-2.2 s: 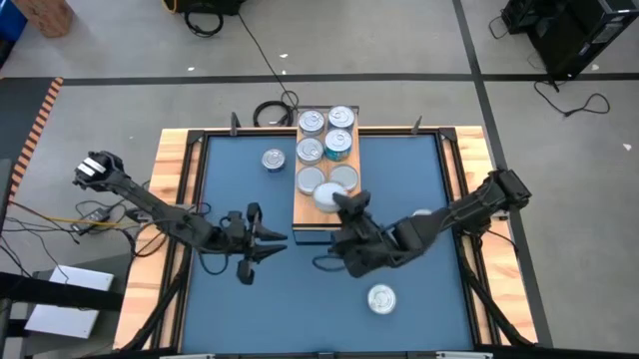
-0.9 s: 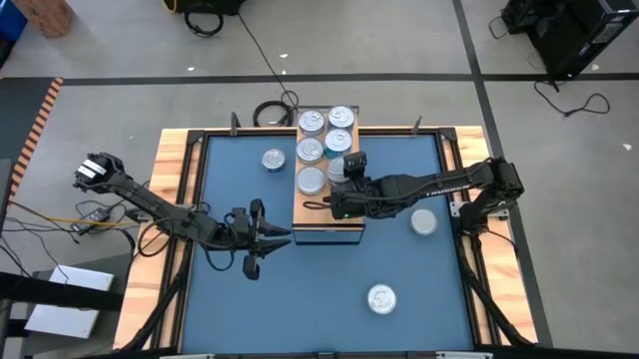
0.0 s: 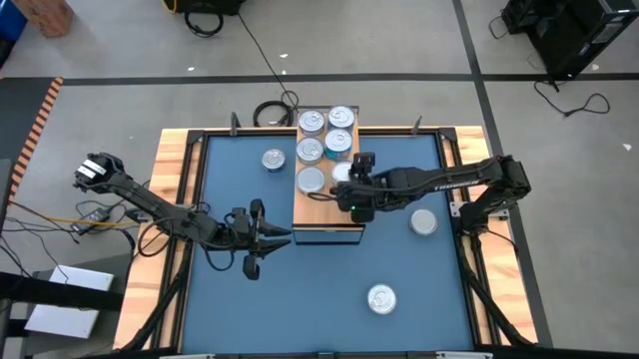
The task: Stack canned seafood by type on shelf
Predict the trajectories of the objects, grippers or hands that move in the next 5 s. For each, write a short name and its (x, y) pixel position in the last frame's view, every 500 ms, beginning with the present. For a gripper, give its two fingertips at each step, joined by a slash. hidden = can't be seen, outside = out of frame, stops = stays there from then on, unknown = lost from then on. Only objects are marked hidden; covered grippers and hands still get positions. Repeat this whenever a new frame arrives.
robot's left gripper: (291, 233)/(291, 241) (291, 233)/(291, 241) (291, 233)/(291, 241) (291, 234)/(291, 241) (288, 235)/(288, 240) (282, 222)/(282, 222) (277, 210)/(277, 210) (271, 191)/(271, 191) (268, 182)/(269, 184) (269, 162)/(269, 163) (272, 159)/(272, 159)
robot's right gripper: (350, 190)/(350, 171) (349, 190)/(350, 170) (347, 192)/(348, 172) (341, 196)/(343, 173) (338, 197)/(339, 188) (330, 218)/(330, 217) (343, 227)/(343, 227) (355, 219)/(355, 219) stops

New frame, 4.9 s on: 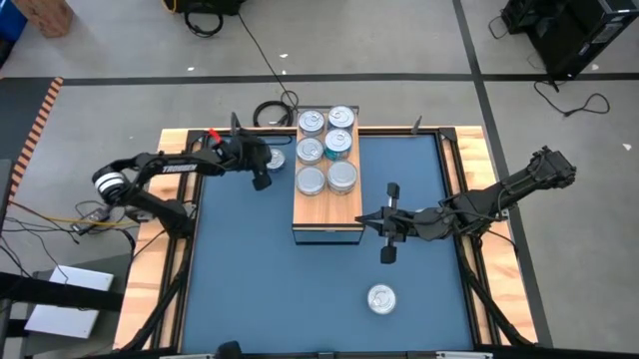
dark blue pull-tab can: (274, 161) (270, 174) (267, 186) (262, 201) (255, 213) (257, 231) (256, 248) stops
wide silver can: (310, 182) (311, 182) (312, 183) (318, 202) (319, 202) (321, 202) (321, 202) (319, 201) (319, 200) (315, 195) (315, 184)
robot's left gripper: (271, 161)/(271, 161) (268, 167)/(268, 167) (262, 192)/(263, 192) (257, 203)/(257, 203) (253, 215)/(253, 215) (255, 234)/(255, 234) (257, 249)/(257, 249) (259, 258)/(259, 258) (256, 264)/(256, 264) stops
robot's right gripper: (355, 220)/(355, 220) (355, 220)/(355, 220) (355, 223)/(355, 223) (358, 227)/(358, 227) (336, 221)/(336, 221) (318, 205)/(318, 205) (320, 194)/(320, 194) (318, 188)/(318, 188) (314, 191)/(314, 191) (310, 193)/(310, 193) (311, 181)/(311, 181)

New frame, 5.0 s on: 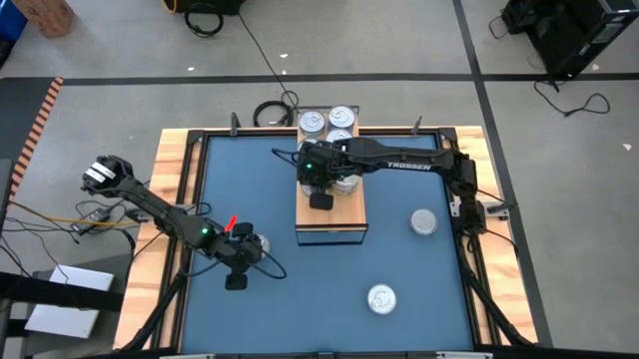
dark blue pull-tab can: (258, 246) (258, 246) (258, 246) (258, 246) (258, 246) (258, 248) (258, 250) (259, 238) (261, 216) (264, 194) (276, 172)
robot's left gripper: (257, 263)/(257, 263) (256, 262)/(256, 263) (256, 263)/(256, 263) (257, 263)/(257, 263) (260, 258)/(259, 264) (258, 257)/(257, 265) (257, 256)/(257, 257) (263, 266)/(263, 266) (263, 248)/(263, 248) (266, 209)/(266, 209) (281, 184)/(281, 184)
robot's right gripper: (311, 181)/(311, 181) (310, 226)/(310, 226) (318, 229)/(318, 229) (315, 231)/(315, 231) (321, 260)/(321, 260) (329, 268)/(329, 268) (328, 268)/(328, 268) (330, 272)/(330, 272) (331, 276)/(331, 276) stops

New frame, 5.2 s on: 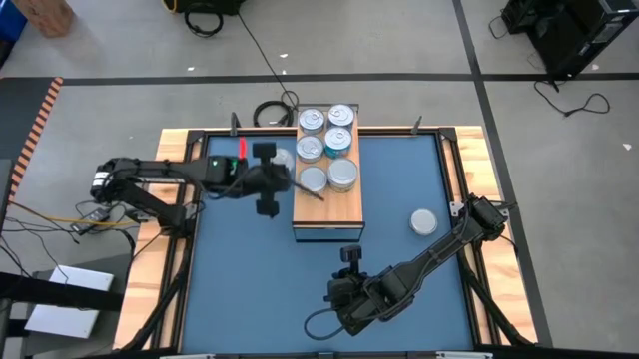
dark blue pull-tab can: (281, 163) (289, 141) (303, 123) (312, 117) stops
robot's left gripper: (283, 174)/(283, 174) (291, 148)/(291, 148) (309, 132)/(309, 132) (316, 120)/(316, 121) (314, 118)/(314, 118) (316, 121)/(316, 121) (315, 122)/(315, 126) (318, 121)/(318, 129) (320, 139)/(320, 141) (308, 182)/(308, 183) (296, 232)/(296, 233)
robot's right gripper: (335, 276)/(334, 276) (338, 274)/(338, 273) (340, 272)/(340, 272) (344, 270)/(344, 270) (344, 270)/(344, 270) (344, 270)/(344, 269) (345, 271)/(344, 270) (346, 271)/(346, 270) (346, 272)/(346, 272) (342, 279)/(342, 279) (372, 298)/(372, 298)

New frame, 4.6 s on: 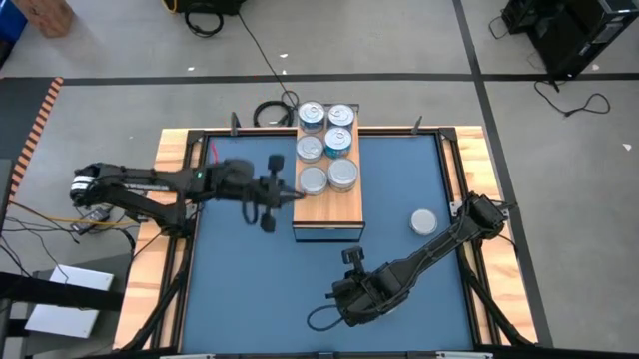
teal pull-tab can: (381, 299) (381, 299) (381, 299) (361, 299) (353, 298) (352, 298) (352, 298) (351, 297) (349, 294) (346, 290) (340, 296)
robot's left gripper: (305, 193)/(305, 195) (293, 240)/(293, 242) (282, 258)/(281, 260) (282, 258)/(281, 259) (282, 259)/(282, 260) (287, 264)/(287, 265) stops
robot's right gripper: (346, 281)/(346, 281) (380, 301)/(380, 301) (406, 300)/(406, 300) (378, 310)/(378, 310) (373, 305)/(373, 305) (357, 300)/(357, 300) (368, 309)/(363, 301) (371, 304)/(365, 298) (366, 301)/(364, 299) (355, 301)/(355, 301) (342, 311)/(342, 311)

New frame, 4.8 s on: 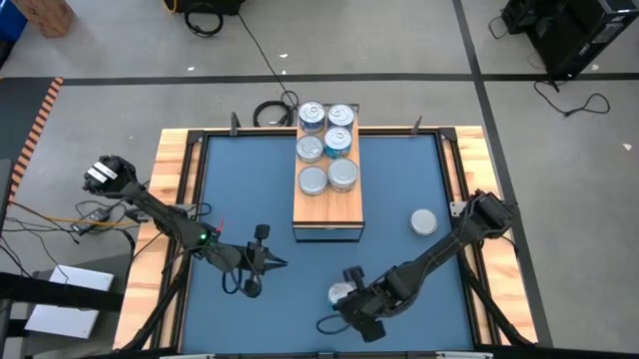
teal pull-tab can: (342, 296) (337, 296) (332, 295) (329, 291) (326, 290) (319, 282) (317, 282) (314, 282) (316, 272) (320, 255) (332, 259)
robot's left gripper: (287, 264)/(287, 265) (287, 264)/(287, 265) (286, 269)/(286, 270) (297, 272)/(295, 282) (311, 270)/(308, 291) (315, 271)/(312, 293) (315, 270)/(312, 290) (313, 275)/(311, 287) (310, 268)/(309, 277) (307, 259)/(305, 267) (296, 271)/(296, 271)
robot's right gripper: (348, 308)/(348, 308) (340, 312)/(340, 312) (336, 302)/(336, 302) (332, 296)/(332, 296) (330, 295)/(330, 295) (323, 286)/(323, 286) (320, 286)/(320, 286) (319, 285)/(319, 285) (326, 281)/(326, 279) (347, 285)/(347, 285) (351, 293)/(351, 292)

